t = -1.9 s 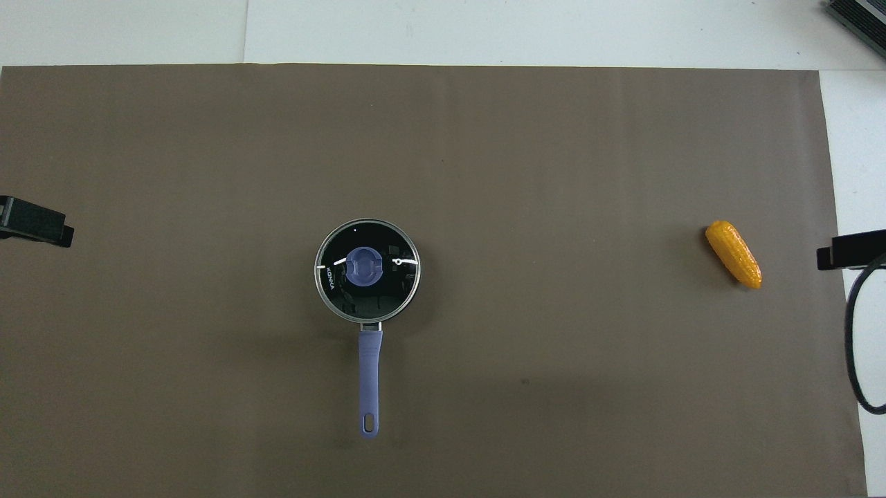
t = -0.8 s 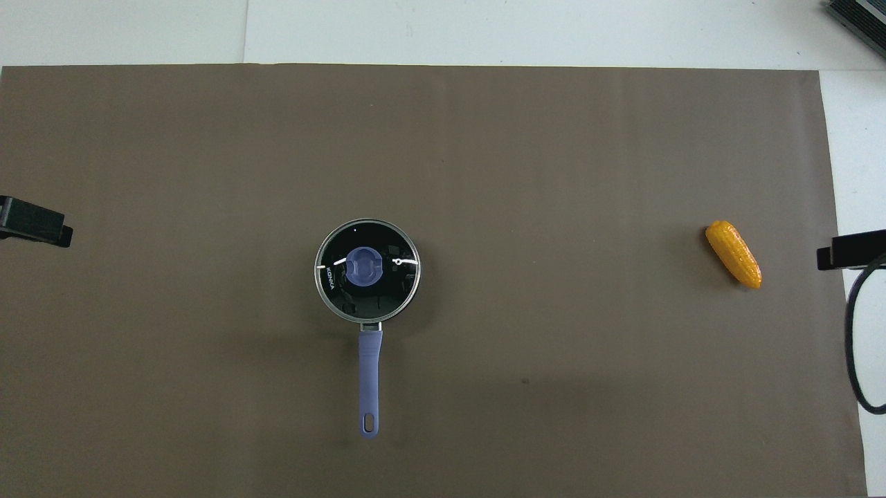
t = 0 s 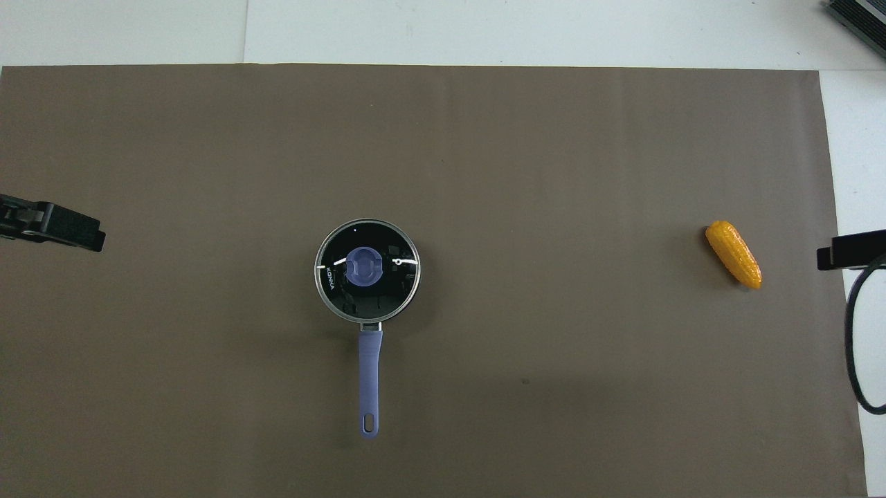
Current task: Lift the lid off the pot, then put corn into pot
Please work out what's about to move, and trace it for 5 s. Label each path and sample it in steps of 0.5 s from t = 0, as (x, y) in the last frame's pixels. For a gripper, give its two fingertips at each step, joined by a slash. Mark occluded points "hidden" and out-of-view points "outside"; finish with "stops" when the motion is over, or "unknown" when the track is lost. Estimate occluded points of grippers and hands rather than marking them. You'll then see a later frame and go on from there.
glass lid with blue knob: (367, 270) (367, 270) (367, 270) (367, 270) (367, 270) (367, 270) (367, 270) (368, 270) (366, 264) (325, 251) (242, 233)
robot's left gripper: (93, 241)/(11, 230) (175, 261)/(102, 242) (257, 284)/(193, 258) (349, 294)/(290, 269) (400, 286)/(347, 265) (387, 277)/(336, 258) (385, 276)/(335, 256) (377, 272)/(343, 258) (375, 267)/(341, 254) (332, 247)/(295, 234) (239, 228)/(203, 211)
robot's right gripper: outside/(825, 258) outside/(825, 258) outside/(825, 258) outside/(825, 258) outside/(825, 258) outside/(837, 260) outside/(822, 268) (836, 246)/(767, 249) (791, 227)/(736, 243) (774, 227)/(734, 257) (760, 231)/(724, 259)

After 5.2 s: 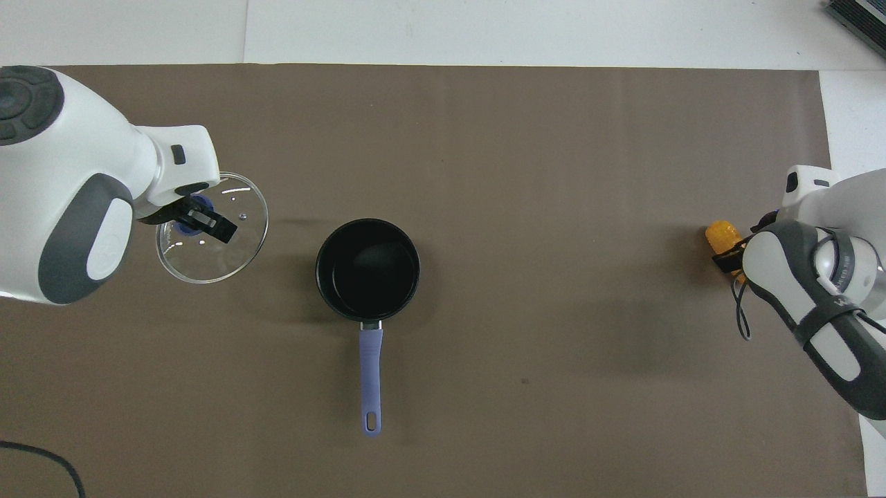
glass lid with blue knob: (212, 227) (129, 241) (130, 267) (148, 283) stops
yellow corn cob: (734, 255) (734, 255) (734, 255) (736, 252) (754, 233) (728, 229) (661, 245) (522, 284) (434, 283) (379, 276) (369, 275)
robot's left gripper: (202, 226)/(167, 208) (125, 238)/(93, 218) (124, 267)/(96, 248) (145, 286)/(118, 268) (142, 277)/(98, 248) (138, 222)/(90, 192) (161, 185)/(102, 172) (123, 185)/(55, 185) (84, 220)/(8, 225) (86, 242)/(9, 248) (90, 240)/(13, 245)
robot's right gripper: (752, 233)/(717, 259) (750, 233)/(715, 260) (736, 242)/(720, 254) (739, 239)/(724, 249) (753, 221)/(735, 230) (714, 219)/(694, 226) (615, 236)/(593, 240) (527, 273)/(504, 274) (451, 269)/(428, 267) (391, 264)/(370, 262) (384, 262)/(363, 261)

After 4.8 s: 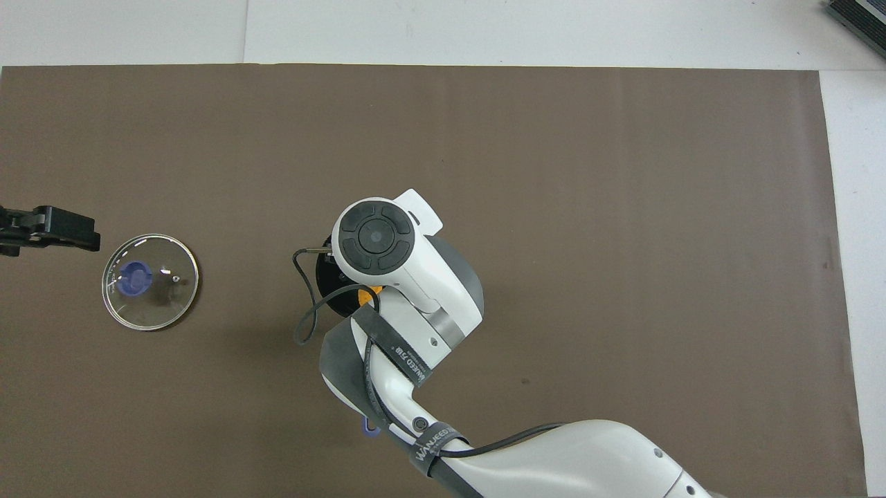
robot's right gripper: (386, 261)/(366, 259) (380, 266)/(359, 265) (377, 267)/(356, 266) (389, 269)/(344, 266) (452, 225)/(394, 218) (574, 184)/(508, 178) (718, 169)/(642, 164) (816, 176)/(733, 166) outside/(831, 187) outside/(841, 228) outside/(833, 239)

